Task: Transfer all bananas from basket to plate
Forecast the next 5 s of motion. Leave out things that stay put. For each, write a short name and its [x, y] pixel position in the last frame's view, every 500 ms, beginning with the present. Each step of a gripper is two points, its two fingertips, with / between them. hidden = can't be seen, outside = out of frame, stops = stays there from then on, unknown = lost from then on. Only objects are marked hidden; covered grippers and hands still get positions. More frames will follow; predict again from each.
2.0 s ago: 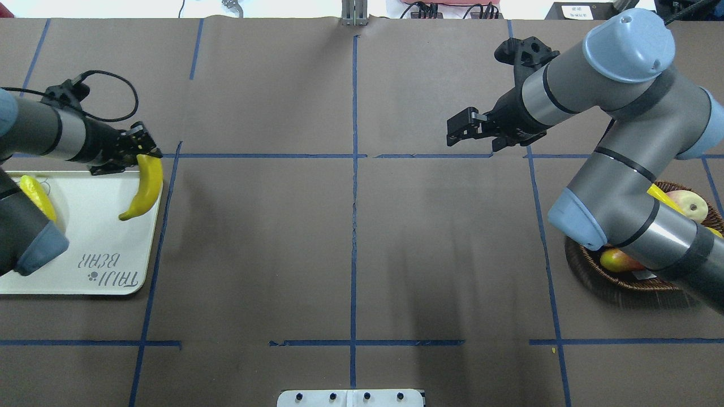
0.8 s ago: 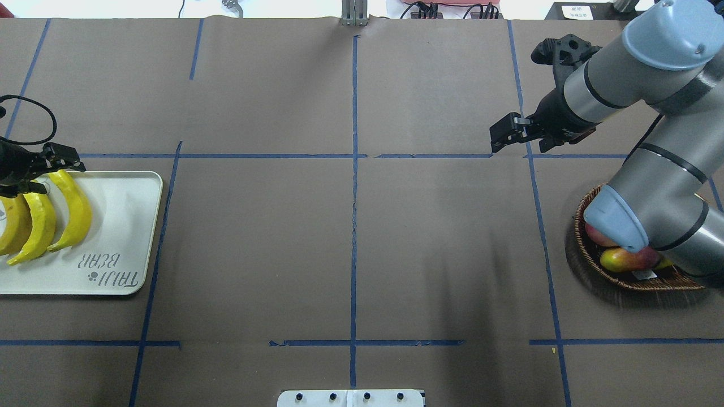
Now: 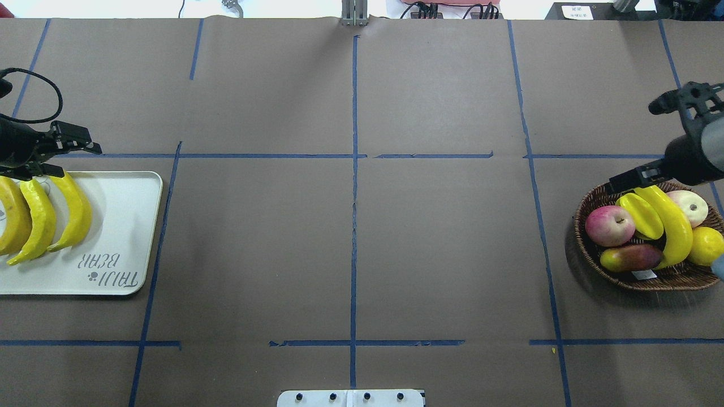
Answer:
large yellow banana: [670, 220] [670, 220] [670, 220] [670, 220] [668, 220] [666, 220] [673, 215] [653, 185] [596, 151] [517, 143] [421, 152]
robot's left gripper: [66, 173]/[102, 152] [71, 177]/[106, 156] [71, 177]/[106, 157] [71, 177]/[107, 156] [71, 177]/[107, 156] [71, 177]/[106, 156] [72, 177]/[107, 157] [76, 179]/[112, 159] [95, 176]/[128, 158] [139, 156]/[170, 139] [219, 144]/[250, 126]
robot's right gripper: [628, 201]/[668, 189] [649, 217]/[683, 205] [655, 223]/[687, 212] [654, 222]/[686, 211] [653, 222]/[676, 215] [655, 222]/[670, 217] [662, 215]/[676, 210] [647, 185]/[661, 182] [584, 144]/[599, 143] [497, 133]/[514, 134] [410, 147]/[427, 149]

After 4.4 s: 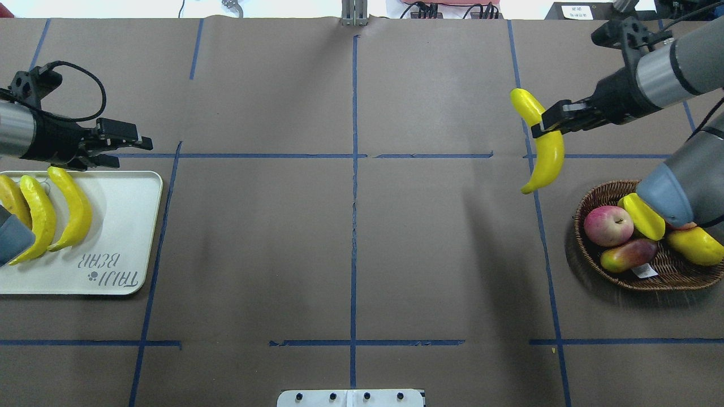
large yellow banana: [543, 140] [447, 150] [378, 157] [344, 160] [331, 161] [328, 160] [324, 158] [318, 157] [265, 156] [205, 154] [129, 192]
robot's left gripper: [125, 161]/[156, 145] [197, 146]/[227, 129] [266, 138]/[298, 115] [306, 139]/[338, 112] [319, 143]/[349, 119] [330, 139]/[347, 124] [334, 137]/[346, 126] [327, 136]/[339, 124] [259, 132]/[270, 121] [171, 143]/[183, 132] [102, 173]/[116, 164]
robot's right gripper: [523, 134]/[539, 134] [429, 143]/[446, 145] [362, 154]/[381, 158] [329, 156]/[348, 160] [322, 154]/[342, 159] [320, 153]/[341, 158] [310, 149]/[339, 156] [318, 139]/[365, 152] [375, 128]/[420, 142] [437, 128]/[482, 136] [477, 126]/[521, 130]

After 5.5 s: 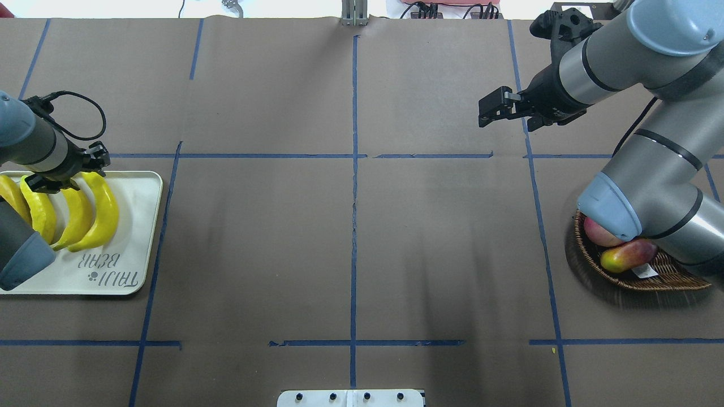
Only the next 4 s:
robot's left gripper: [79, 185]/[99, 175] [60, 191]/[105, 175] [0, 171]/[52, 168] outside outside outside stops
robot's right gripper: [481, 124]/[526, 128] [488, 121]/[532, 124] [544, 123]/[588, 119] [661, 123]/[700, 111] outside outside stops

